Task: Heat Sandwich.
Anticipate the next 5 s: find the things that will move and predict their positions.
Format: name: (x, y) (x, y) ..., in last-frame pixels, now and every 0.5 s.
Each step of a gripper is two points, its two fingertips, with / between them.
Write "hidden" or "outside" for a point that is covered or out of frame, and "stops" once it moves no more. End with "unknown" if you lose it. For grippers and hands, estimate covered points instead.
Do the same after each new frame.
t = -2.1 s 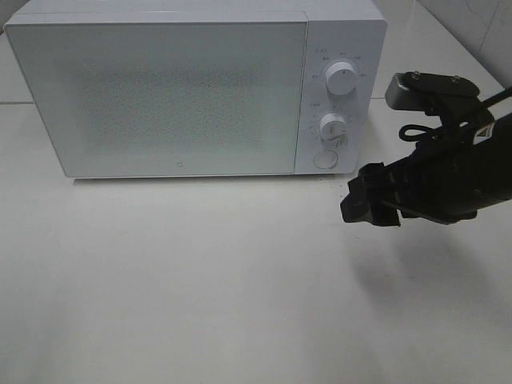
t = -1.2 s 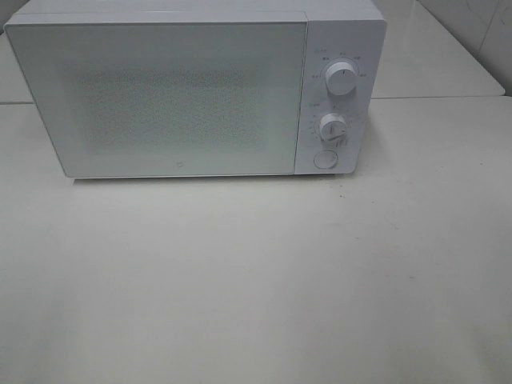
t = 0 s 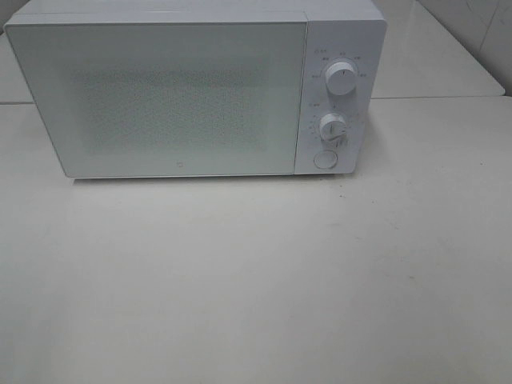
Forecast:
black robot gripper: outside outside outside outside (494, 99)/(498, 80) (471, 79)/(475, 62) (447, 90)/(452, 67) (405, 132)/(413, 100) (342, 172)/(354, 138) (312, 200)/(329, 166) (308, 191)/(325, 164)

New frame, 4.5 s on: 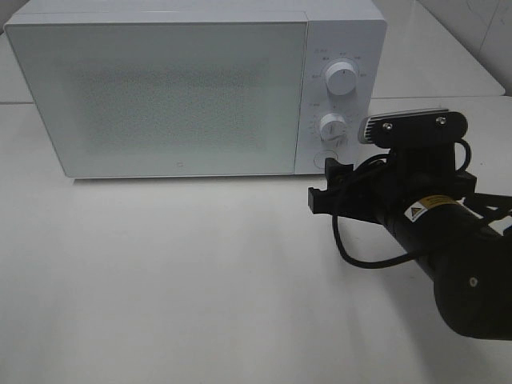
black robot gripper: (312, 200)/(329, 166) (308, 191)/(325, 164) (327, 171)/(328, 147) (350, 206)/(346, 162) (350, 214)/(345, 182) (347, 215)/(342, 193) (336, 188)/(332, 169) (332, 178)/(330, 164) (325, 168)/(323, 160) (324, 166)/(323, 159) (326, 163)/(325, 157)

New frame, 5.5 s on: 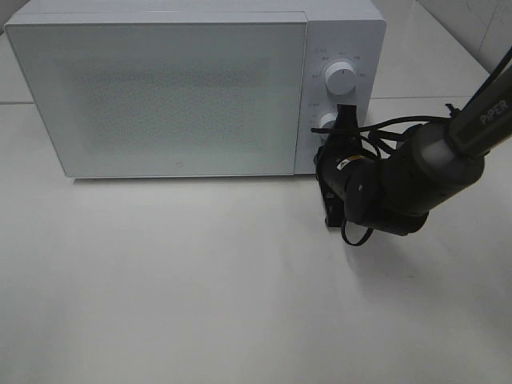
white microwave door: (166, 99) (134, 152) (120, 162) (105, 172) (90, 182) stops
black robot gripper: (322, 162)/(322, 157) (321, 165)/(320, 158) (322, 164)/(322, 157) (324, 163)/(323, 155) (326, 162)/(325, 154) (322, 173)/(323, 166) (314, 183)/(318, 177) (327, 217)/(331, 207) (337, 224)/(345, 215) (358, 232)/(357, 216) (373, 253)/(377, 237)

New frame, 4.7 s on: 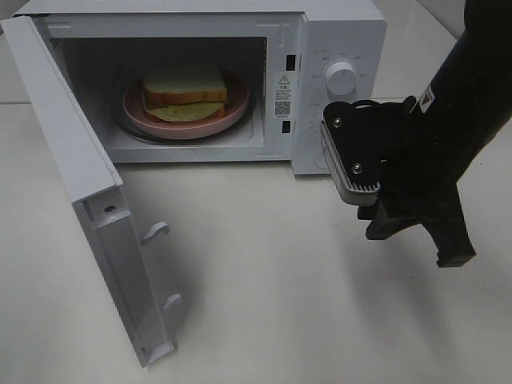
pink plate: (186, 105) (186, 105) (186, 105) (186, 105) (186, 105) (186, 105) (186, 105) (186, 105) (191, 103) (196, 104) (193, 114)
sandwich: (185, 93) (185, 93) (185, 93) (185, 93) (185, 93) (185, 93) (185, 93) (185, 93) (191, 90) (200, 90) (199, 100)
black robot gripper: (369, 236)/(362, 215) (375, 265)/(388, 251) (362, 230)/(372, 218) (290, 195)/(298, 182) (264, 179)/(270, 166) (238, 164)/(243, 150) (213, 148)/(216, 134) (210, 141)/(212, 124) (214, 135)/(215, 123) (218, 135)/(218, 127) (222, 144)/(223, 135)

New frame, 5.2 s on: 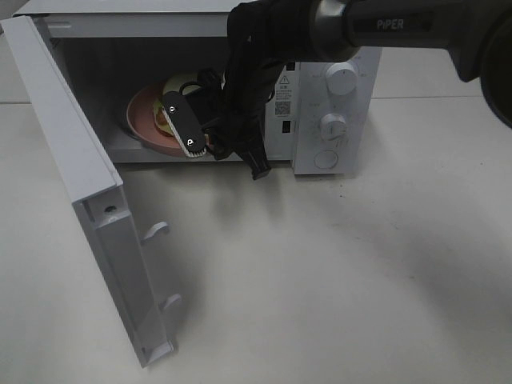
pink plate: (192, 118) (182, 111) (188, 127) (215, 142) (248, 160) (294, 180) (356, 193) (427, 187) (493, 199) (510, 215) hidden
sandwich: (198, 104) (190, 96) (195, 110) (221, 124) (252, 140) (295, 160) (357, 173) (432, 170) hidden hidden hidden
black robot gripper: (223, 147)/(225, 138) (226, 139)/(229, 130) (242, 155)/(245, 146) (272, 172)/(275, 162) (309, 191)/(313, 182) (363, 216)/(366, 206) (428, 233)/(431, 222) (487, 229)/(489, 219) outside outside outside

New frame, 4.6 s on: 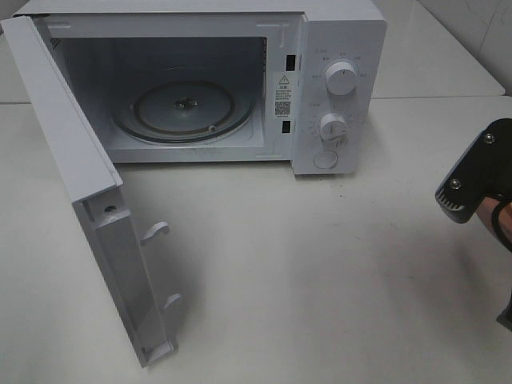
pink plate: (510, 218) hidden hidden hidden hidden hidden hidden (510, 229) stops
black robot gripper: outside outside outside outside outside (509, 251)/(509, 235) (508, 243)/(508, 223) (507, 236)/(508, 211) outside outside outside

